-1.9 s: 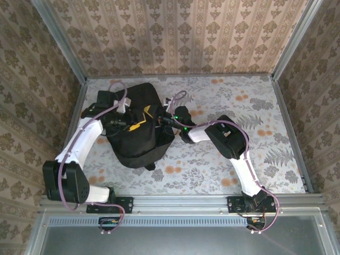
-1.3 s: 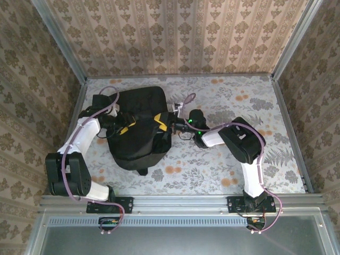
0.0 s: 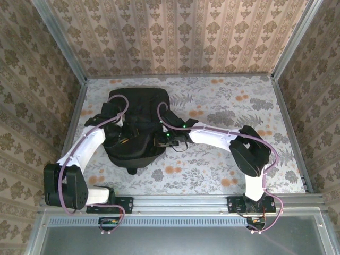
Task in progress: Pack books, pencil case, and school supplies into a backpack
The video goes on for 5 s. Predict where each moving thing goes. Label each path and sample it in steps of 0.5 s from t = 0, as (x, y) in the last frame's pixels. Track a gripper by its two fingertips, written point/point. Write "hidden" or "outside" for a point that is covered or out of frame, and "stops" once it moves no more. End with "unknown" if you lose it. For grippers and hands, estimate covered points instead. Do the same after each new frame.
left gripper: (138, 135)/(136, 130) (137, 137)/(135, 132) (138, 139)/(137, 135) (139, 138)/(138, 135) (139, 138)/(138, 135) (140, 138)/(139, 135) (140, 138)/(139, 135) (140, 138)/(138, 135) (139, 139)/(137, 133) (139, 141)/(136, 134) (139, 149)/(138, 143)
right gripper: (154, 138)/(154, 145) (149, 136)/(149, 143) (145, 133)/(146, 140) (146, 132)/(147, 139) (147, 133)/(148, 140) (147, 134)/(148, 140) (147, 134)/(149, 140) (152, 134)/(154, 140) (161, 134)/(163, 141) (167, 135)/(169, 142) (167, 135)/(169, 142)

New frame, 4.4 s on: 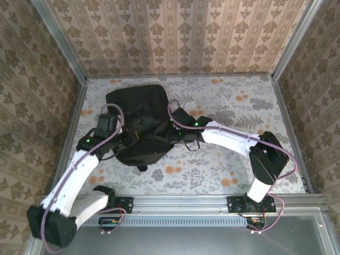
black backpack: (140, 124) (140, 124) (139, 124) (139, 124) (138, 125) (137, 126) (137, 127) (136, 127) (136, 128) (134, 128) (133, 129)
left gripper: (139, 139)/(136, 132) (139, 147)/(138, 141) (139, 155)/(139, 149) (138, 162)/(140, 156) (137, 163)/(138, 157) (136, 164)/(135, 158) (134, 165)/(133, 159) (133, 166)/(131, 159) (132, 166)/(131, 159) (128, 170)/(132, 159) (124, 174)/(132, 158)
right gripper: (167, 135)/(169, 142) (167, 135)/(169, 142) (167, 135)/(169, 142) (165, 136)/(167, 143) (154, 141)/(156, 148) (143, 146)/(146, 153) (138, 154)/(142, 161) (138, 160)/(142, 168) (140, 163)/(145, 168) stops

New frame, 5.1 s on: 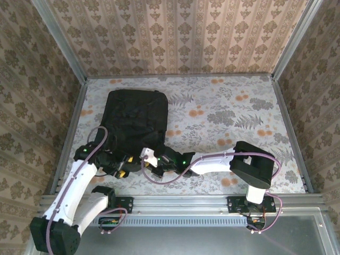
left gripper: (124, 174)/(132, 158) (125, 171)/(130, 160) (126, 169)/(128, 163) (128, 168)/(128, 162) (130, 167)/(128, 161) (132, 167)/(130, 162) (134, 169)/(133, 164) (134, 169)/(133, 164) (133, 168)/(132, 162) stops
right gripper: (142, 162)/(145, 166) (144, 162)/(147, 166) (144, 162)/(147, 166) (139, 161)/(144, 166) (135, 161)/(140, 166) (133, 160)/(139, 165) (133, 159)/(138, 164) (138, 158)/(142, 163) (144, 157)/(148, 162) (150, 155)/(154, 160) (153, 148)/(157, 155)

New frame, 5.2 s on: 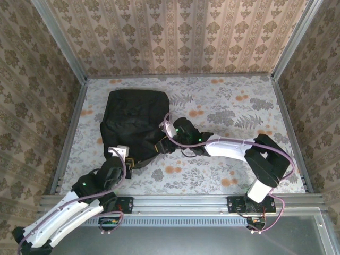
black backpack: (135, 127) (132, 126) (130, 131) (128, 136) stops
left gripper: (133, 165)/(133, 159) (129, 152)/(127, 148) (126, 160)/(124, 156) (123, 167)/(120, 165) (123, 171)/(121, 168) stops
right gripper: (155, 146)/(158, 152) (142, 143)/(146, 150) (139, 148)/(143, 155) (136, 153)/(141, 160) (137, 166)/(141, 170) (132, 172)/(136, 176) (128, 174)/(132, 178) (126, 175)/(129, 178) (137, 176)/(140, 179) (147, 175)/(150, 177) (152, 162)/(154, 165)

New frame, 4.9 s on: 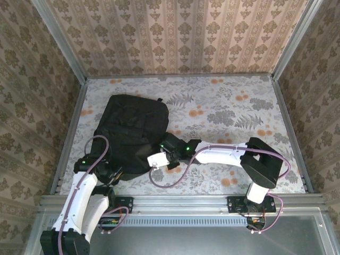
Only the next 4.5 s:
black backpack: (129, 137) (129, 135) (133, 131) (150, 132) (169, 135) (173, 137) stops
left gripper: (123, 171)/(121, 168) (123, 171)/(121, 167) (137, 165)/(134, 160) (161, 164)/(161, 159) (178, 170)/(179, 164) (181, 168)/(182, 162) (172, 138)/(173, 129) (121, 125)/(120, 116) (125, 138)/(125, 129) (126, 130)/(126, 121)
right gripper: (152, 166)/(155, 168) (152, 148)/(154, 151) (161, 133)/(163, 136) (183, 132)/(184, 135) (197, 134)/(199, 140) (193, 131)/(197, 146) (194, 117)/(198, 134) (226, 103)/(226, 114) (227, 123)/(227, 132) (225, 120)/(224, 130)

